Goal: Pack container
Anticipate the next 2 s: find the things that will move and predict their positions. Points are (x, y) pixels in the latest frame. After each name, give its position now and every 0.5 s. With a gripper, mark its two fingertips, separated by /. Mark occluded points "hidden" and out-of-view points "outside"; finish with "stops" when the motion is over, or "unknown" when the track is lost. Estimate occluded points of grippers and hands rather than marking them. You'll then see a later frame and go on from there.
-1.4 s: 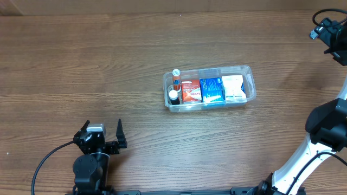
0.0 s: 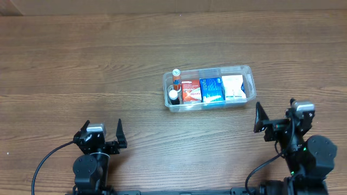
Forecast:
robot's right gripper: (257, 103)/(290, 99) (251, 114)/(281, 111) (250, 115)/(279, 112) stops

